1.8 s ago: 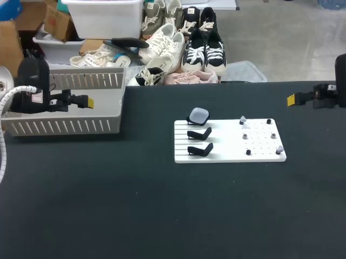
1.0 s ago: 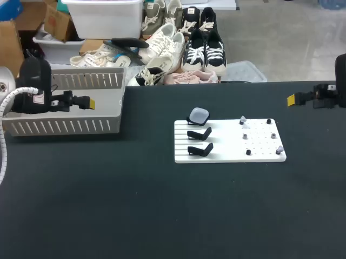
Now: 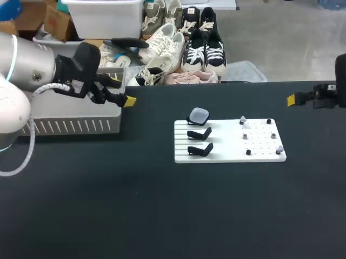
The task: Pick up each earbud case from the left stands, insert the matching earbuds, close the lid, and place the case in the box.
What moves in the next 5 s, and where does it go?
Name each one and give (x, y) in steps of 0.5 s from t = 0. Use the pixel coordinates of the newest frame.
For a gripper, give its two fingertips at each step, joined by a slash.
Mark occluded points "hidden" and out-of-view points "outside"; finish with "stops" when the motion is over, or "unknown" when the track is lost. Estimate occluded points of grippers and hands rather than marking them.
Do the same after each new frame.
lavender earbud case: (199, 116) (199, 116) (199, 116) (199, 116) (199, 116) (199, 116) (199, 116) (199, 116) (199, 116) (198, 113) (195, 107)
robot's left gripper: (120, 85)/(133, 102) (143, 86)/(150, 106) (161, 91)/(164, 111) (173, 98)/(174, 116) (181, 100)/(183, 119) (187, 105)/(187, 122) (191, 106)/(192, 121) (195, 107)/(196, 122) (196, 109)/(198, 120) (198, 110)/(199, 121) (197, 112)/(197, 118)

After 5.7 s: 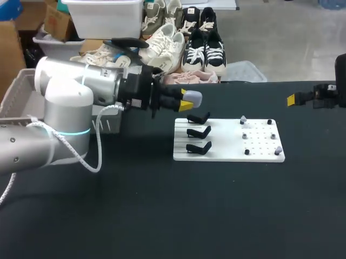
lavender earbud case: (192, 99) (193, 106) (192, 109) (191, 109) (205, 112) (214, 114) (217, 115) (219, 117) stops
robot's left gripper: (192, 98)/(192, 104) (193, 106)/(194, 114) (191, 107)/(192, 114) (191, 107)/(192, 114) (205, 112)/(206, 120) (214, 112)/(214, 120) (217, 113)/(217, 121) (219, 116)/(219, 123) stops
robot's right gripper: (290, 102)/(314, 104) (290, 102)/(314, 104) (290, 102)/(314, 104) (290, 102)/(314, 104) (290, 102)/(314, 104) (283, 105)/(306, 100) (257, 114)/(278, 100) (243, 122)/(264, 106) (233, 124)/(255, 107) (229, 125)/(250, 107) (225, 124)/(246, 107)

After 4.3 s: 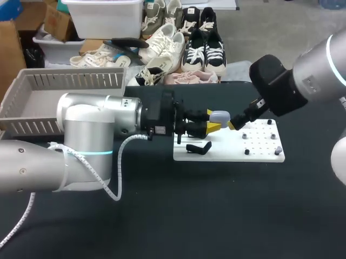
robot's right gripper: (230, 125)/(251, 107) (227, 123)/(248, 106) (223, 123)/(244, 106) (222, 123)/(244, 106) (223, 121)/(245, 105) (224, 111)/(246, 95) (248, 111)/(273, 91) (266, 135)/(295, 116) (267, 142)/(296, 127) (265, 148)/(296, 135) (270, 152)/(295, 144)

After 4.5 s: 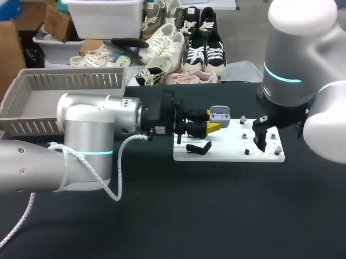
robot's right gripper: (265, 148)/(296, 135) (270, 152)/(295, 144) (273, 153)/(288, 149) (274, 153)/(288, 148) (275, 153)/(287, 149) (276, 153)/(285, 149) (278, 153)/(283, 152) (278, 154)/(283, 152) (278, 153)/(283, 151) (279, 147)/(284, 146) (275, 140)/(280, 138)

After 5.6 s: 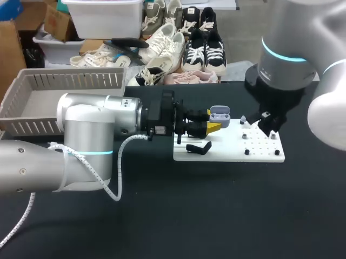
lavender earbud: hidden hidden (268, 127) (265, 127) (262, 123) (254, 116) (242, 111) (229, 111) (226, 111) stops
robot's right gripper: (268, 132)/(273, 129) (267, 131)/(273, 129) (265, 132)/(272, 131) (263, 131)/(270, 130) (257, 124)/(263, 126) (255, 118)/(261, 120) (236, 111)/(243, 113) (226, 111)/(231, 112) (224, 111)/(230, 112) stops

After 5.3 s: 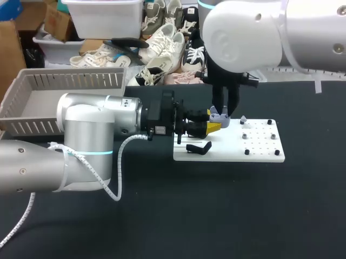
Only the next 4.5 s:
lavender earbud case: (220, 117) (220, 117) (220, 117) (220, 117) (220, 117) (220, 117) (222, 118) (223, 127) (219, 129) (215, 131)
lavender earbud: (224, 113) (224, 113) (224, 114) (224, 115) (225, 116) (226, 116) (227, 117) (228, 127) (224, 129) (221, 131)
robot's left gripper: (219, 118)/(220, 125) (219, 118)/(220, 125) (219, 118)/(220, 125) (219, 118)/(220, 125) (219, 118)/(220, 125) (219, 118)/(220, 125) (221, 119)/(222, 126) (223, 128)/(223, 136) (217, 129)/(217, 137) (215, 132)/(215, 140)
robot's right gripper: (224, 113)/(229, 114) (223, 114)/(229, 115) (223, 115)/(229, 116) (219, 115)/(230, 117) (224, 101)/(236, 104) (248, 99)/(262, 102) (252, 99)/(265, 103) (247, 103)/(260, 107) (241, 112)/(255, 115) (241, 119)/(254, 123)

